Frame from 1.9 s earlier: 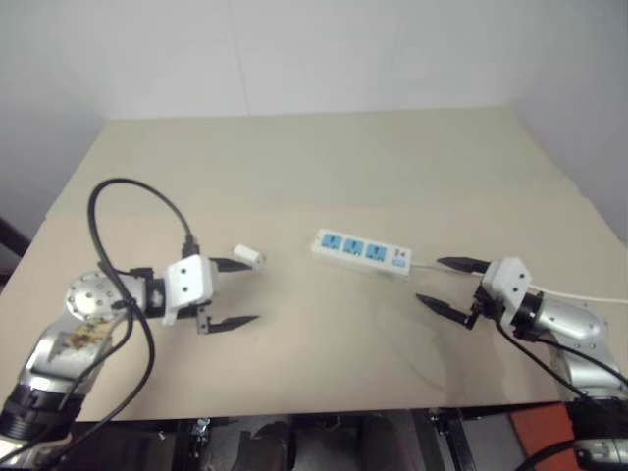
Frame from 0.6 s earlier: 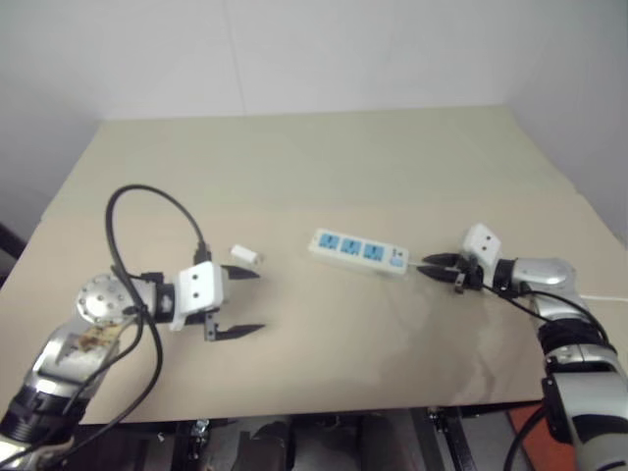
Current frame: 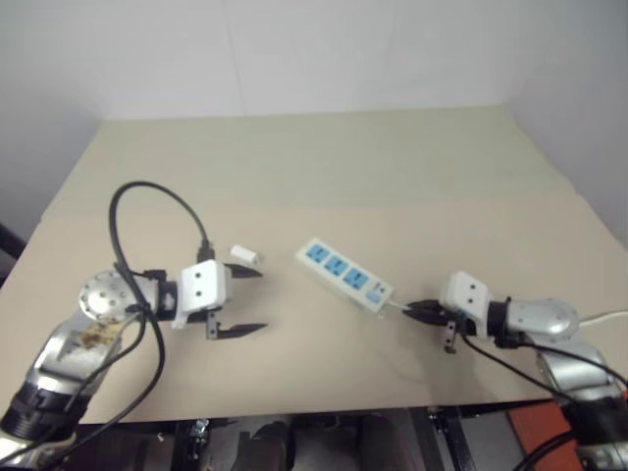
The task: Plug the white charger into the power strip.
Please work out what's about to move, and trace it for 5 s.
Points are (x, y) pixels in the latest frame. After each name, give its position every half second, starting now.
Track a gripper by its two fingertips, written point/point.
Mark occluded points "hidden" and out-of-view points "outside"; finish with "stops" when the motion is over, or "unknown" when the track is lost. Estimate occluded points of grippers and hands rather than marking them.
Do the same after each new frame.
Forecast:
white power strip with blue sockets: (344, 276) (343, 278) (341, 278) (338, 279) (330, 285) (329, 285) (310, 322) (298, 320) (293, 320) stops
white USB charger: (245, 255) (248, 255) (245, 256) (243, 256) (239, 257) (237, 258) (234, 262) (229, 263) (228, 262) (230, 265) (235, 267)
left gripper: (264, 275)/(268, 325) (267, 272)/(270, 321) (270, 274)/(272, 322) (271, 275)/(273, 324) (271, 276)/(274, 325) (271, 278)/(274, 327) (271, 245)/(267, 293) (253, 248)/(233, 279) (245, 252)/(220, 276) (245, 258)/(222, 283) (246, 262)/(228, 284)
right gripper: (405, 305)/(401, 312) (421, 286)/(395, 317) (389, 283)/(364, 311) (379, 281)/(355, 310) (367, 284)/(343, 313) (366, 286)/(344, 313) (351, 309)/(341, 348) (337, 305)/(331, 344) (332, 303)/(327, 342) stops

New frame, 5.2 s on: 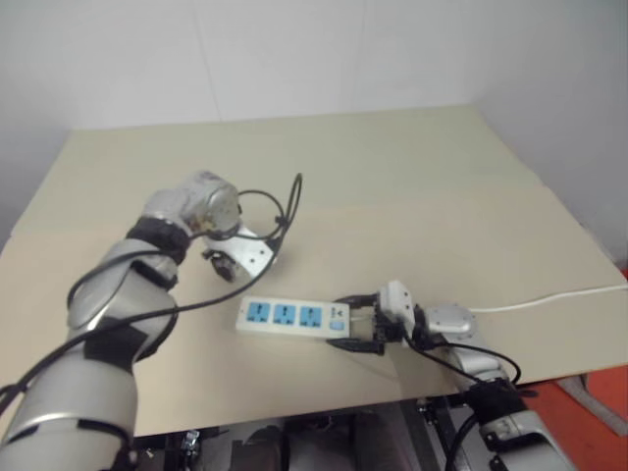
white USB charger: (237, 268) (263, 270) (294, 273) (309, 284) (310, 305) (312, 312) (314, 314) (312, 317) stops
left gripper: (246, 263)/(232, 282) (274, 261)/(268, 278) (310, 258)/(308, 275) (326, 264)/(326, 282) (326, 286)/(325, 304) (328, 293)/(327, 311) (329, 298)/(328, 315) (326, 302)/(325, 320) (321, 304)/(320, 330) (312, 298)/(312, 338) (293, 286)/(293, 337)
right gripper: (331, 302)/(326, 341) (331, 303)/(326, 342) (332, 304)/(327, 343) (333, 304)/(327, 344) (334, 305)/(327, 344) (335, 306)/(328, 345) (335, 306)/(328, 345) (334, 307)/(327, 346) (334, 310)/(326, 349) (335, 311)/(327, 350) (343, 309)/(336, 350)

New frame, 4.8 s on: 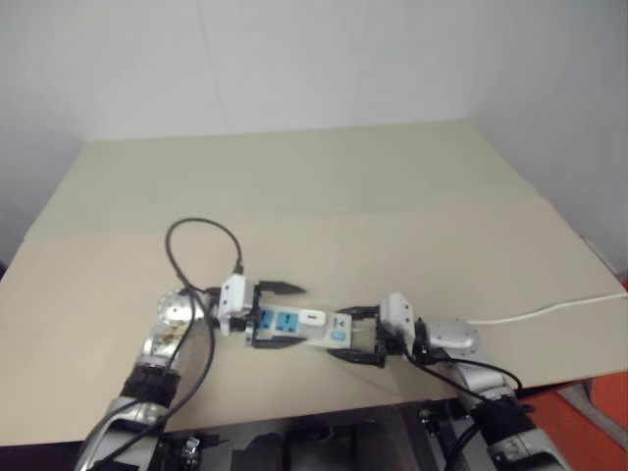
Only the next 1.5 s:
left gripper: (307, 290)/(307, 339) (272, 278)/(273, 333) (226, 281)/(226, 339) (226, 283)/(226, 339)
right gripper: (335, 311)/(327, 350) (356, 306)/(350, 349) (430, 291)/(430, 340) (439, 292)/(438, 342)

